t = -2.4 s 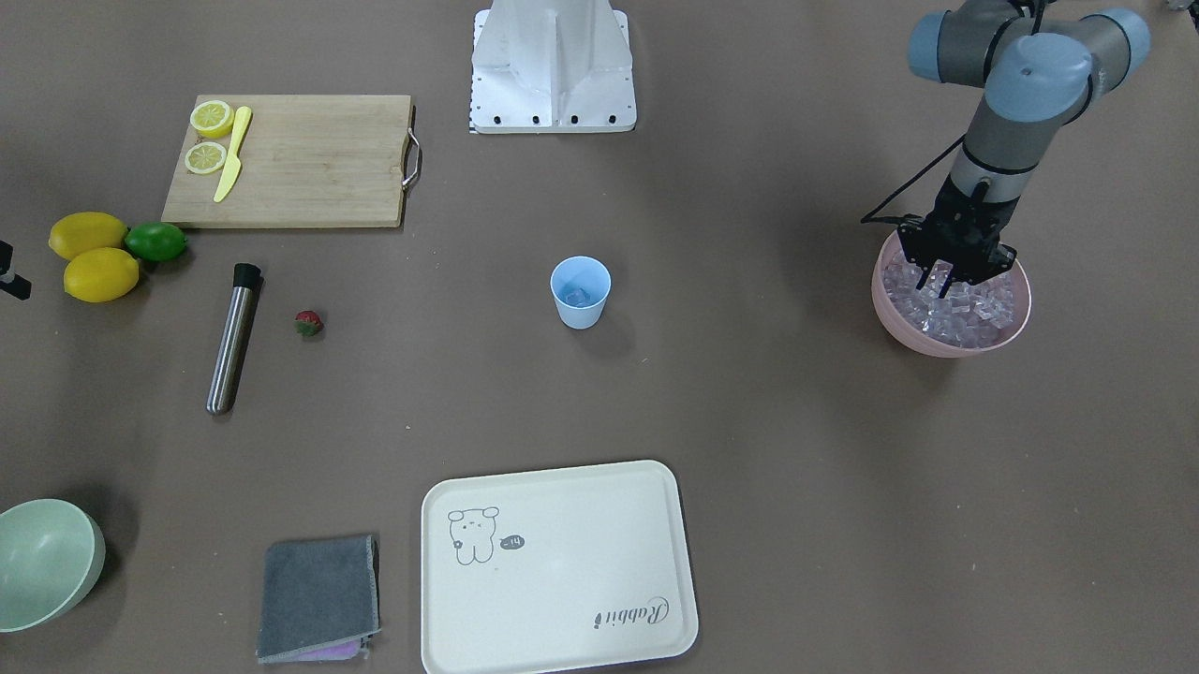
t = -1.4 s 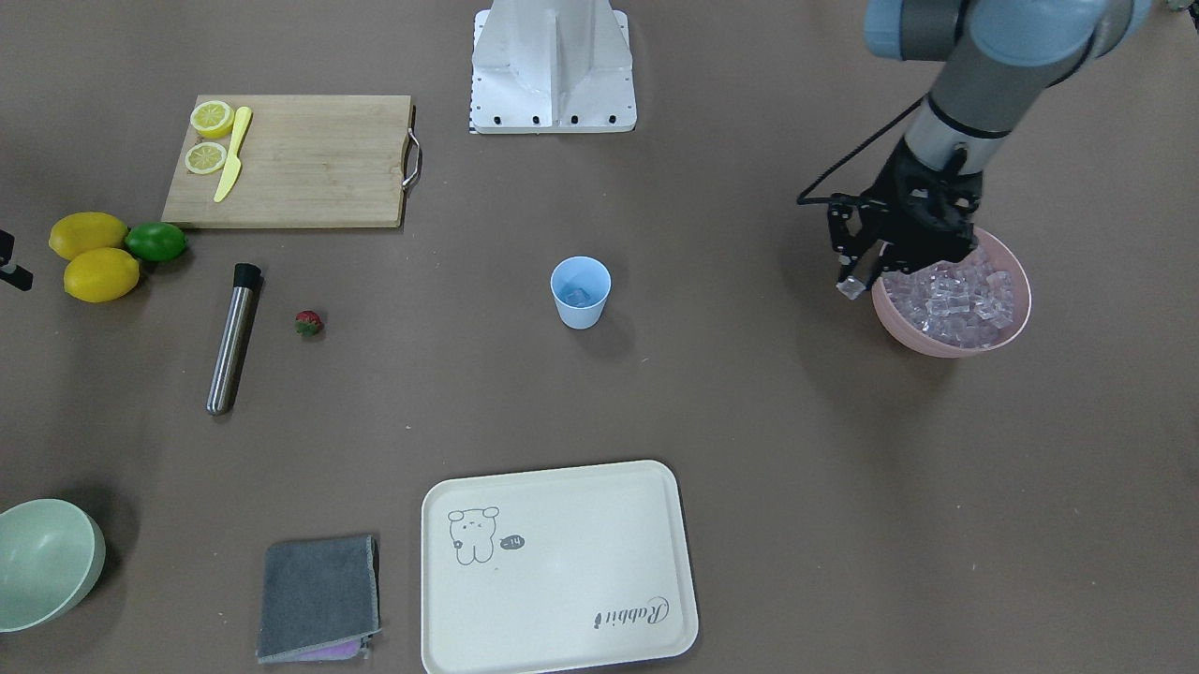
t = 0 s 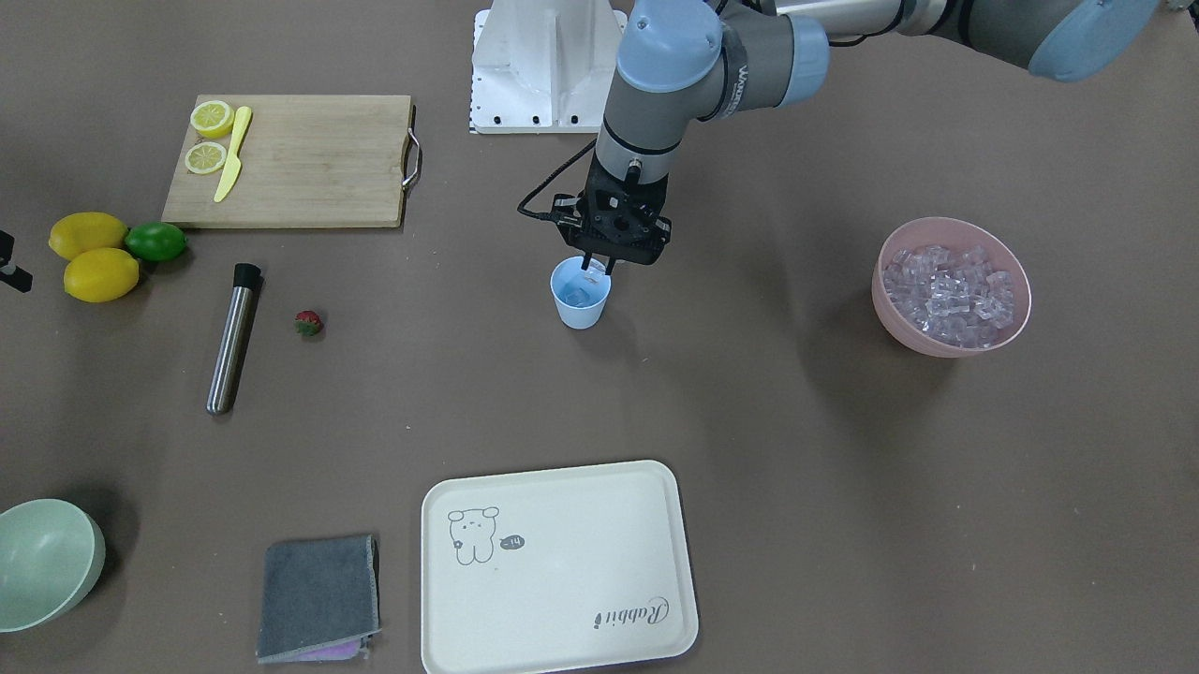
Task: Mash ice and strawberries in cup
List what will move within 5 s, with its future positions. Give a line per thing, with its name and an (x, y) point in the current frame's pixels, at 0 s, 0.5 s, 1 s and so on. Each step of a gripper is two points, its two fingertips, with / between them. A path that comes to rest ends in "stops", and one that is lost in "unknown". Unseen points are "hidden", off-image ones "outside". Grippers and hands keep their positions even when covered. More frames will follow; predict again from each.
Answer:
clear ice cube: (594, 271) (588, 285) stops
red strawberry: (309, 324) (309, 324) (309, 324) (309, 324) (309, 324) (309, 324) (309, 324) (340, 317) (401, 304) (462, 291) (511, 280)
robot's left gripper: (608, 272)/(590, 268) (615, 270)/(561, 257) (718, 287)/(645, 274) (846, 300)/(770, 290) (904, 292)/(827, 283) (908, 282)/(830, 273) (909, 281)/(832, 273) (909, 282)/(832, 273) (920, 285)/(842, 276) (1024, 297)/(942, 287) (1104, 298)/(1021, 283)
robot's right gripper: (31, 287)/outside (37, 291)/outside (127, 307)/(55, 329) (273, 310)/(203, 326) (329, 303)/(265, 318) (337, 306)/(283, 318) (343, 318)/(294, 328) (329, 323)/(306, 328) (373, 321)/(350, 327) (471, 299)/(448, 305) (565, 261)/(541, 267)

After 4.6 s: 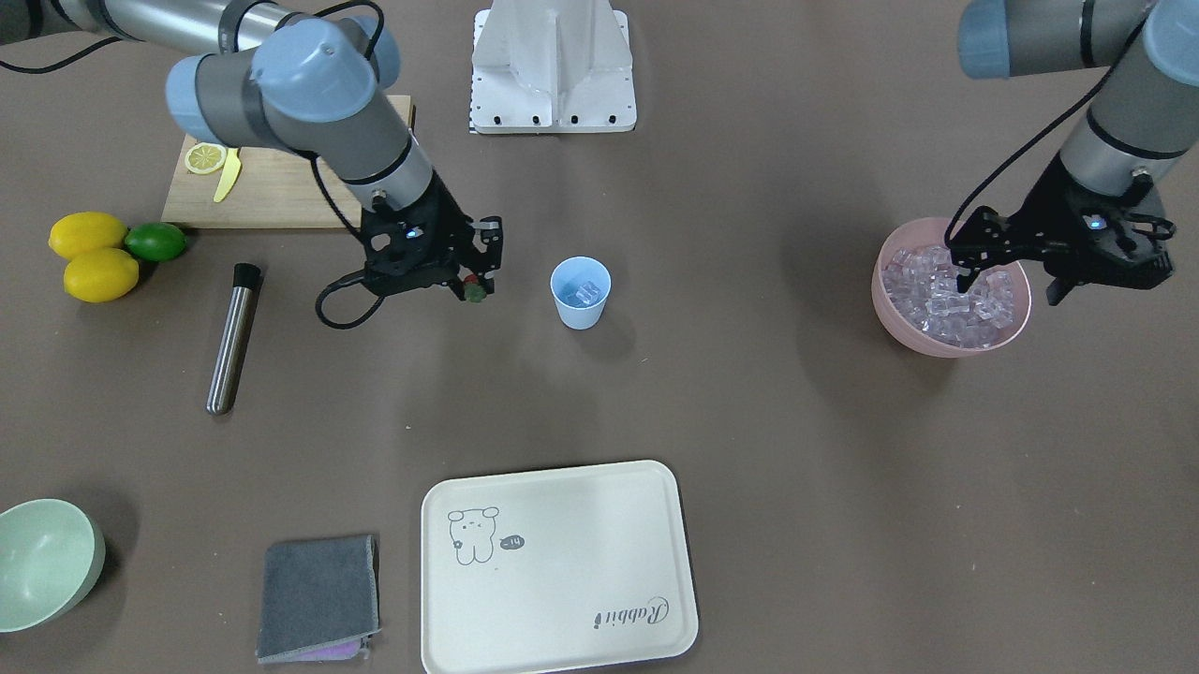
red strawberry: (474, 288) (520, 278) (566, 268) (585, 271) (582, 285) (580, 298) stops
robot's left gripper: (1046, 299)/(963, 288) (1109, 298)/(1026, 283) (1116, 297)/(1033, 282) (1116, 297)/(1033, 282) (1151, 290)/(1066, 278) outside/(1142, 241) outside/(1170, 219) outside/(1175, 204) stops
robot's right gripper: (494, 291)/(470, 297) (575, 259)/(551, 265) (599, 261)/(576, 266) (610, 270)/(579, 277) (581, 296)/(510, 308) (398, 361)/(323, 369) (265, 411)/(190, 411) (237, 408)/(165, 408) (251, 396)/(188, 396) (254, 389)/(204, 389) (247, 388)/(227, 389)

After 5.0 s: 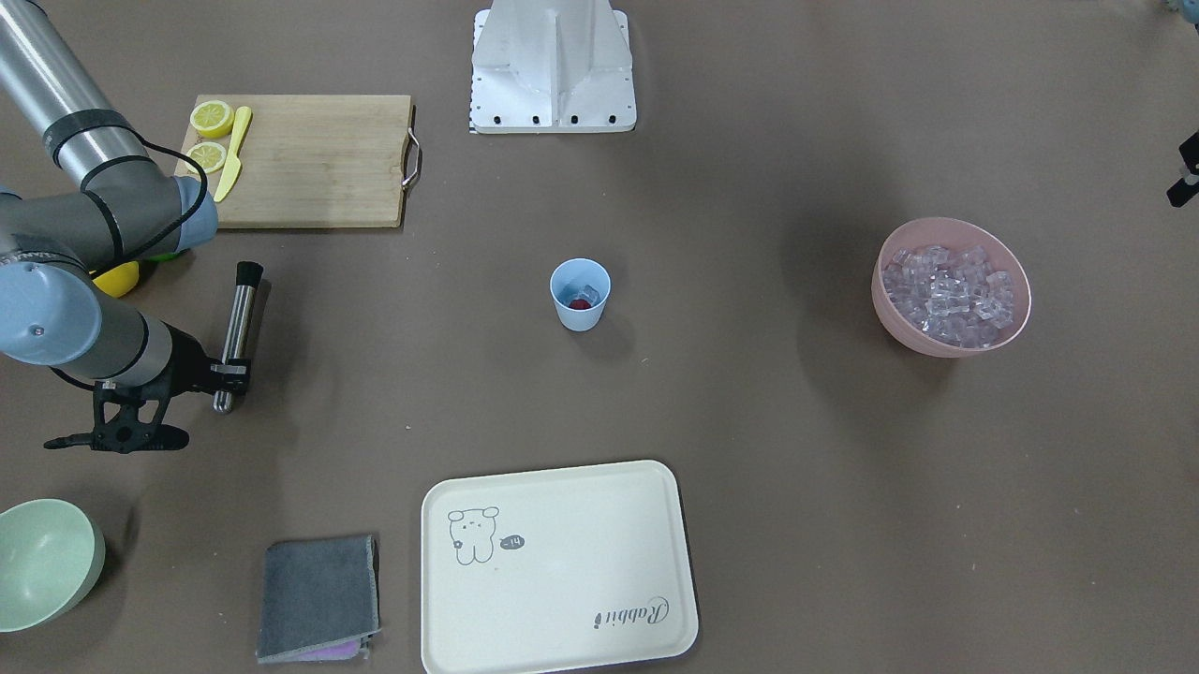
steel muddler with black tip: (236, 337) (304, 316) (372, 296) (458, 266) (565, 229) (577, 250) (588, 270) (579, 279) (587, 266) stops
robot's left gripper: outside/(1175, 201) outside/(1174, 204) outside/(1175, 207) outside/(1178, 215) outside/(1185, 218) outside/(1186, 219) outside/(1197, 224) stops
robot's right gripper: (247, 388)/(227, 389) (253, 382)/(232, 384) (328, 350)/(305, 355) (492, 276)/(469, 285) (592, 242)/(568, 253) (606, 265)/(583, 279) (607, 269)/(585, 281) (598, 275)/(576, 287) (606, 267)/(584, 280) (608, 236)/(585, 251) (602, 259)/(579, 272)

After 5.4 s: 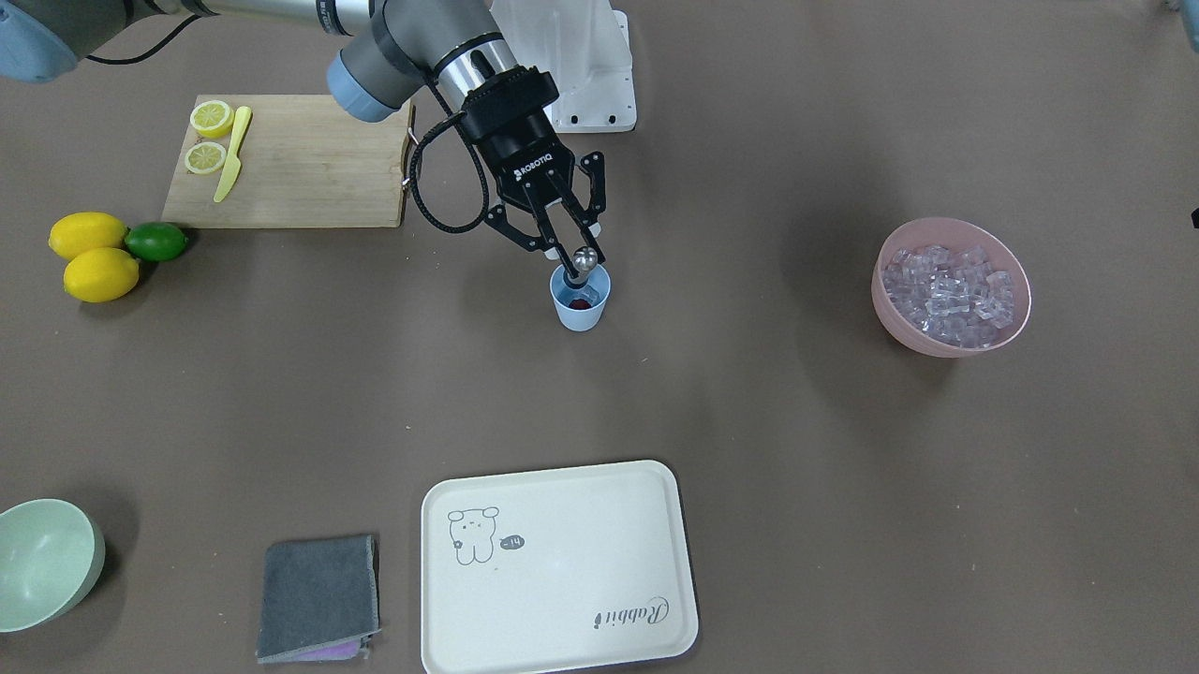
steel muddler with black tip: (581, 270) (539, 284) (498, 299) (455, 313) (344, 327) (233, 341) (157, 351) stops
robot's right gripper: (604, 271)/(582, 283) (610, 283)/(588, 296) (592, 291)/(569, 304) (477, 328)/(450, 339) (294, 368)/(269, 373) (203, 389)/(180, 390) (156, 405)/(136, 404) (157, 406)/(137, 405) (169, 405)/(131, 403) (165, 411)/(97, 407) (81, 406)/(10, 409)

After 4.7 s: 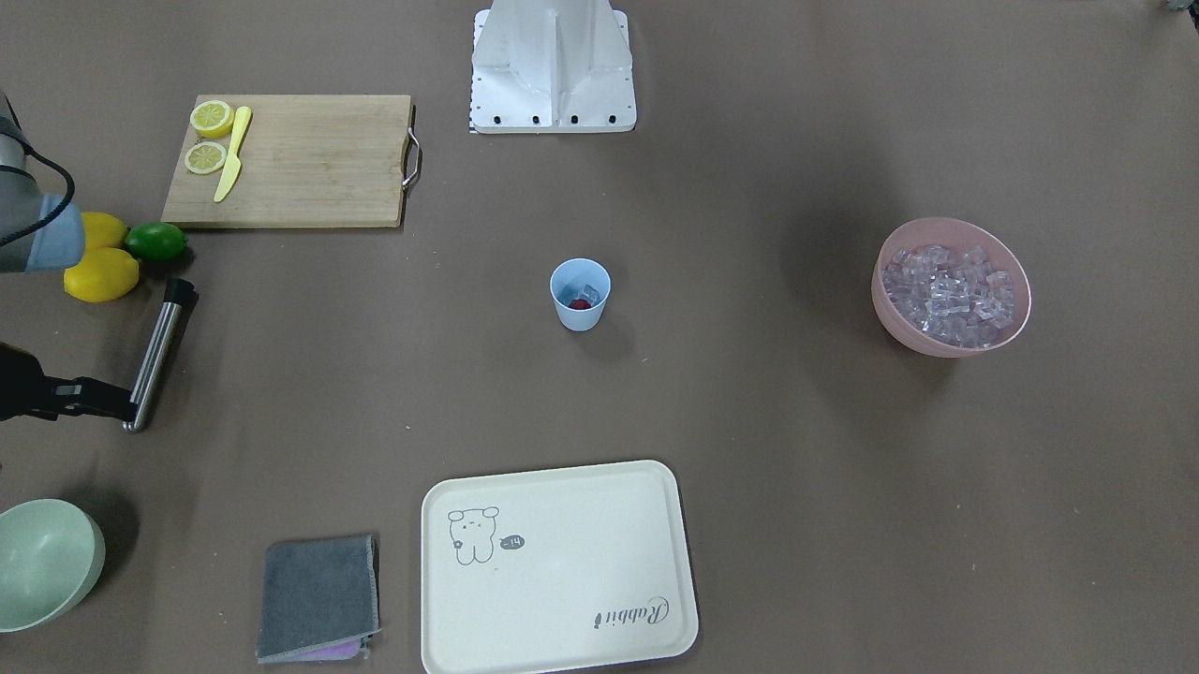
robot's right gripper: (135, 414)/(65, 413) (19, 395)/outside outside outside outside outside outside outside outside outside outside

